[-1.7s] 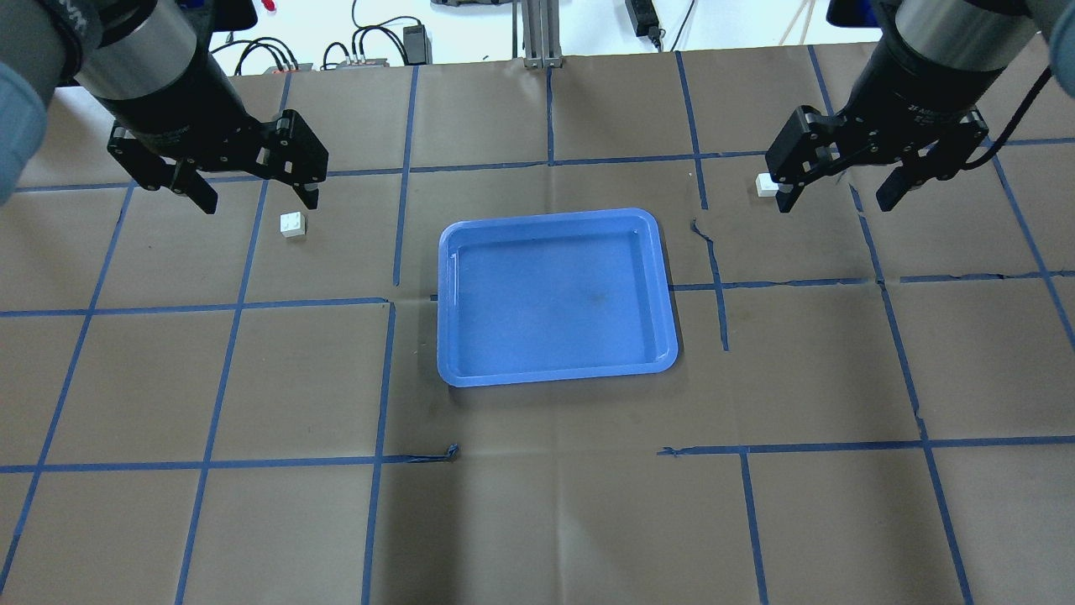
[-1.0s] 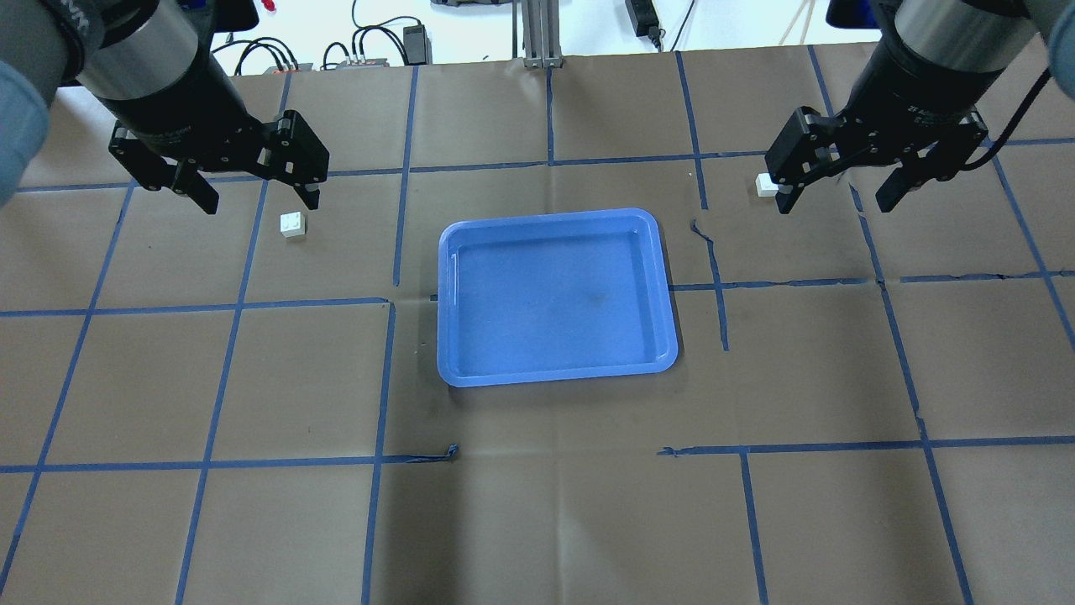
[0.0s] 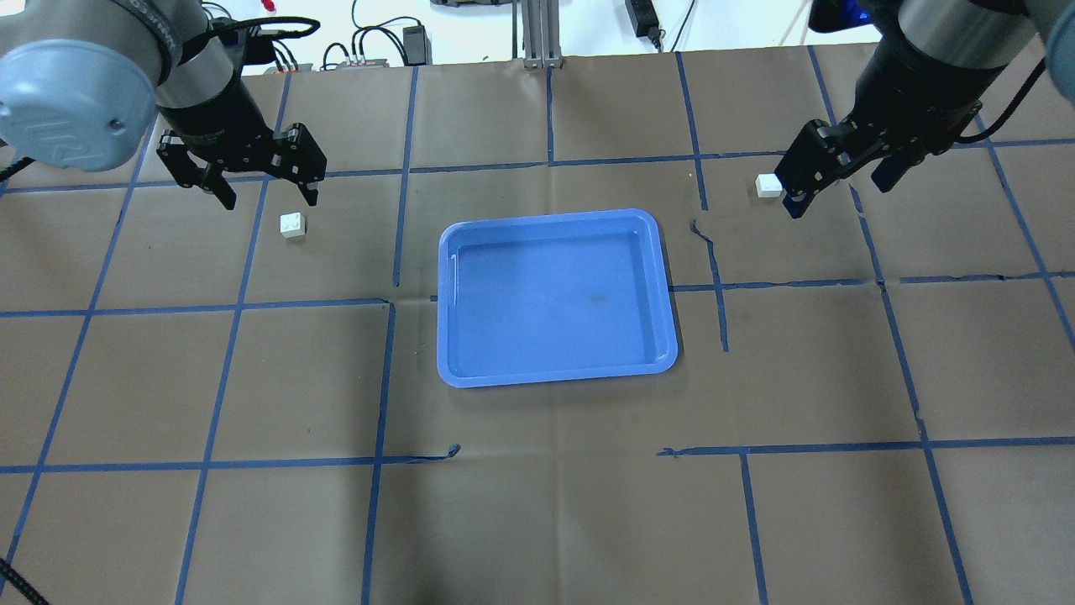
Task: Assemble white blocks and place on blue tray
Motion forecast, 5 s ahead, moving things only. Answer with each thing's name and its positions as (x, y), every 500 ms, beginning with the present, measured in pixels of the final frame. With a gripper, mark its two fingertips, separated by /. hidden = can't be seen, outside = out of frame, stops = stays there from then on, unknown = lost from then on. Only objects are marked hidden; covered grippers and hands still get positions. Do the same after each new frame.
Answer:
small white block: (292, 223) (292, 223) (292, 223) (292, 223) (292, 223) (292, 223) hidden hidden hidden (534, 313) (539, 314)
small white block: (768, 185) (768, 185) (768, 185) (768, 185) (768, 185) (768, 185) (768, 185) (768, 185) (768, 186) (769, 181) (777, 157)
robot's left gripper: (236, 202)/(311, 198) (242, 204)/(304, 196) (253, 210)/(310, 202) (262, 223)/(314, 215) (281, 225)/(305, 222) (286, 214)/(306, 216) (361, 239)/(377, 251) (442, 255)/(449, 274) (499, 286)/(500, 306) (532, 303)/(532, 323) (535, 305)/(536, 325)
robot's right gripper: (793, 209)/(874, 186) (812, 194)/(856, 140) (853, 140)/(855, 75) (865, 106)/(847, 51) (818, 147)/(803, 99) (788, 186)/(777, 138) (790, 208)/(780, 164) (785, 208)/(777, 163) (778, 206)/(772, 175) (774, 196)/(771, 178) (782, 168)/(779, 150)

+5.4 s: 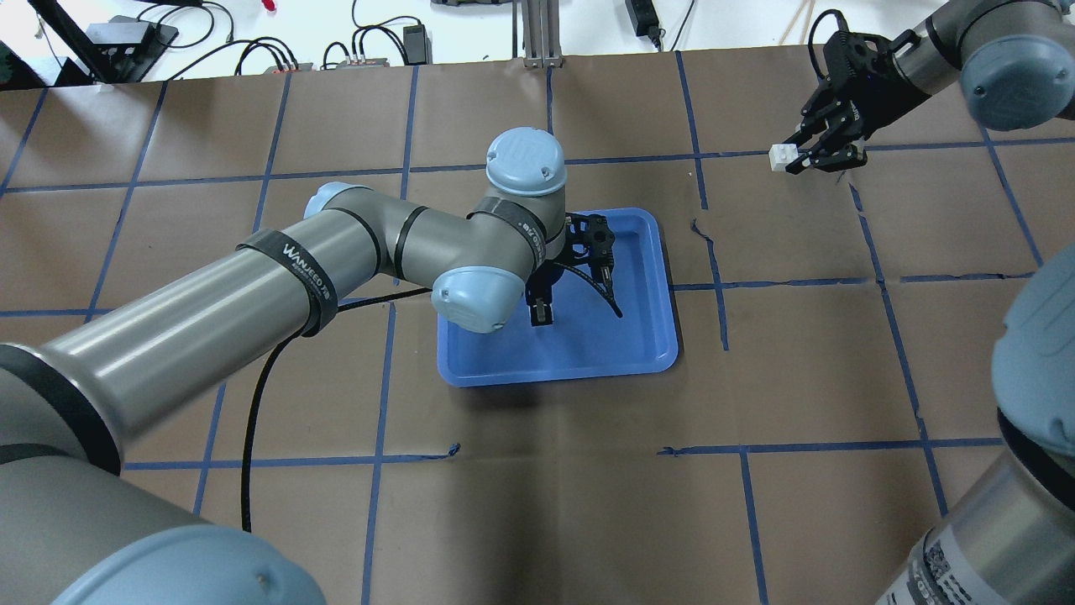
small white block: (783, 156) (777, 195) (771, 228) (755, 240) (708, 248) (603, 276) (571, 301) (567, 308) (565, 310) stops
robot's left gripper: (537, 301)/(539, 321) (536, 304)/(538, 324) (535, 280)/(540, 325) (495, 242)/(505, 292) (408, 217)/(425, 270) (357, 190)/(400, 234) (306, 184)/(376, 198) (287, 182)/(373, 183) stops
robot's right gripper: (789, 172)/(785, 153) (785, 222)/(780, 201) (778, 252)/(773, 230) (765, 255)/(760, 232) (690, 267)/(687, 244) (607, 289)/(607, 268) (576, 314)/(576, 293) (573, 321)/(574, 301) (570, 323)/(570, 303) stops

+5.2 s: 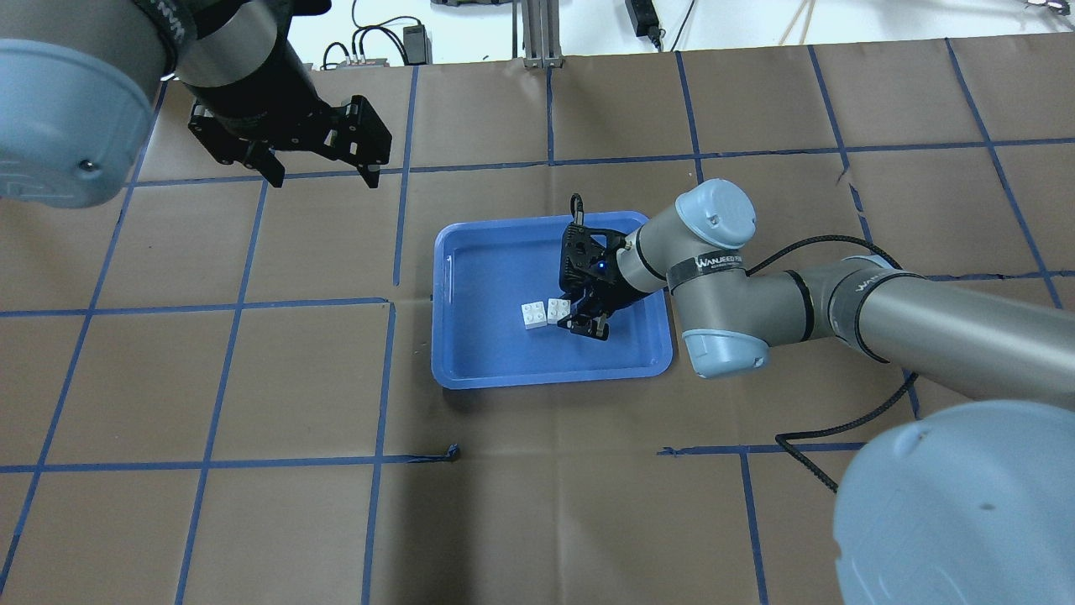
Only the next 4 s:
robot's right gripper: (563, 323)/(565, 303) (561, 325)/(563, 305) (557, 326)/(558, 306) (557, 330)/(559, 304) (558, 334)/(560, 298) (569, 323)/(577, 269) (615, 298)/(649, 254) (698, 251)/(759, 227) (745, 217)/(833, 210)

